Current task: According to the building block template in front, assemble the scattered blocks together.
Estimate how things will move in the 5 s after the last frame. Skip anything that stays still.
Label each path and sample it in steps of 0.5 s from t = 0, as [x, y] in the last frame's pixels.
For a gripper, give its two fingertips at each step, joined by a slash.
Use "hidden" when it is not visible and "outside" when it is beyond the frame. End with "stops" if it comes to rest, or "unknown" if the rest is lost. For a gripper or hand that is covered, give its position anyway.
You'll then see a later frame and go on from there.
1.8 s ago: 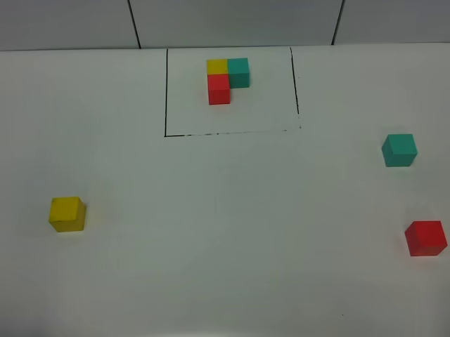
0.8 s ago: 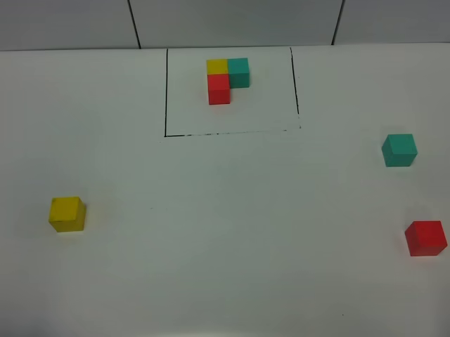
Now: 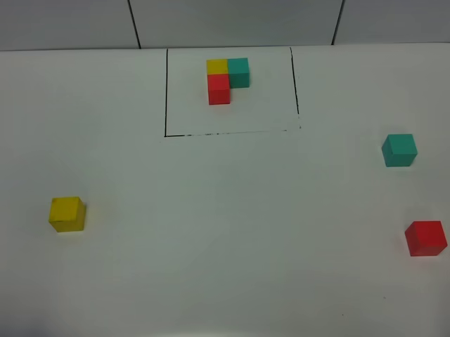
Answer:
yellow block: [67, 214] [67, 214] [67, 214] [67, 214] [67, 214] [67, 214] [67, 214] [67, 213] [107, 166] [194, 148] [234, 144]
left gripper: outside outside outside [73, 220]/[34, 213] [77, 218]/[32, 215] [82, 216]/[31, 217] [81, 220]/[39, 221] [81, 222]/[48, 221] [115, 176]/[94, 164] [198, 162]/[187, 146] [231, 164]/[232, 140]

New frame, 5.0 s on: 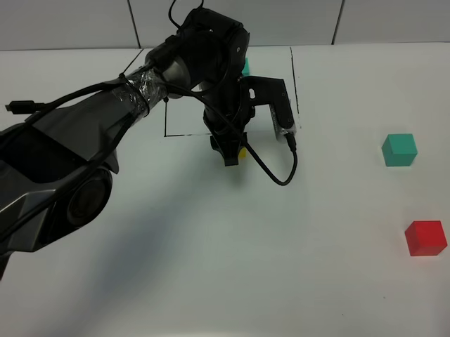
yellow block: [234, 144] [233, 153] stops
left gripper: [231, 164]/[232, 140] [229, 174]/[231, 149] [228, 174]/[231, 149] [229, 175]/[231, 146] [230, 156]/[224, 122] [205, 90]/[186, 71] [95, 74]/[73, 63] outside outside outside outside

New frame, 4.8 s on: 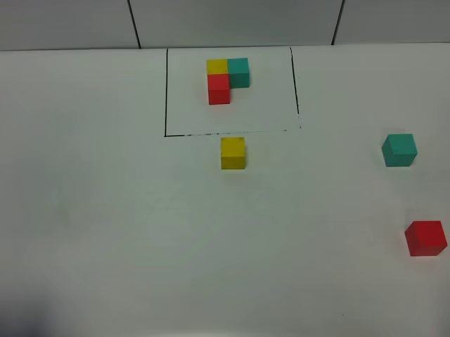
right gripper: outside outside outside outside outside outside outside outside [409, 173]/[449, 167] [393, 152]/[449, 147] [385, 147]/[442, 142]

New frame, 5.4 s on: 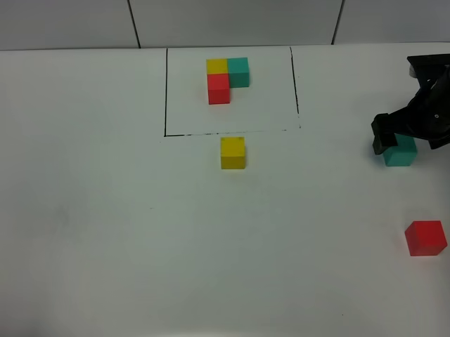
teal block: [399, 150] [399, 150] [400, 150] [372, 152] [324, 155] [298, 152] [273, 150] [267, 151] [260, 153] stops
right gripper: [378, 152]/[433, 147] [376, 159]/[430, 154] [383, 163]/[424, 158] [366, 170]/[388, 158] [329, 180]/[333, 154] [307, 173]/[306, 148] [286, 167]/[280, 143] [279, 170]/[274, 145] [272, 174]/[268, 148] stops

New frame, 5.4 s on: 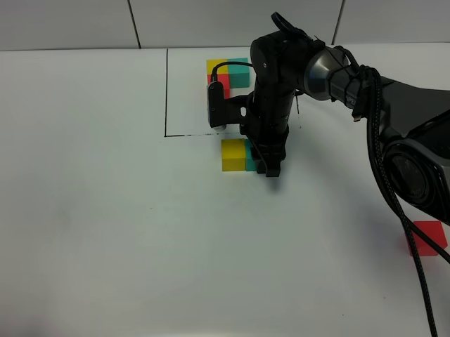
red block: [426, 238] [426, 238] [426, 238] [426, 238] [426, 238] [426, 238] [426, 238] [426, 238] [426, 238] [426, 239] [407, 236]
right gripper: [272, 176]/[266, 150] [262, 178]/[264, 141] [274, 163]/[279, 128] [336, 176]/[372, 145] [380, 215]/[418, 198] [411, 247]/[449, 241] [406, 250]/[449, 245] [400, 251]/[449, 246] [400, 255]/[447, 250] [406, 257]/[443, 252] [389, 253]/[425, 251]

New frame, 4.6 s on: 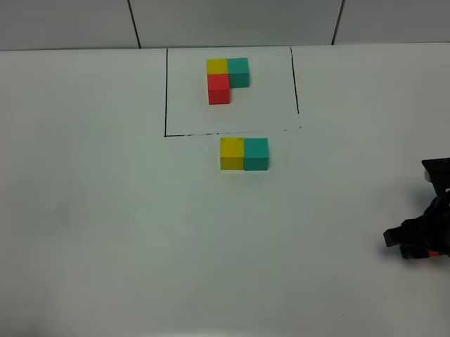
red block: [426, 239] [396, 234] [296, 213] [243, 194] [231, 185] [231, 182] [231, 180] [233, 176] stops
right gripper: [407, 258]/[442, 253] [379, 251]/[415, 250] [279, 230]/[314, 228] [228, 209]/[258, 206] [216, 200]/[246, 199] [215, 198]/[245, 197] [216, 195]/[246, 194] [218, 191]/[248, 190] [216, 190]/[252, 187] [209, 191]/[260, 185] [202, 193]/[267, 184]

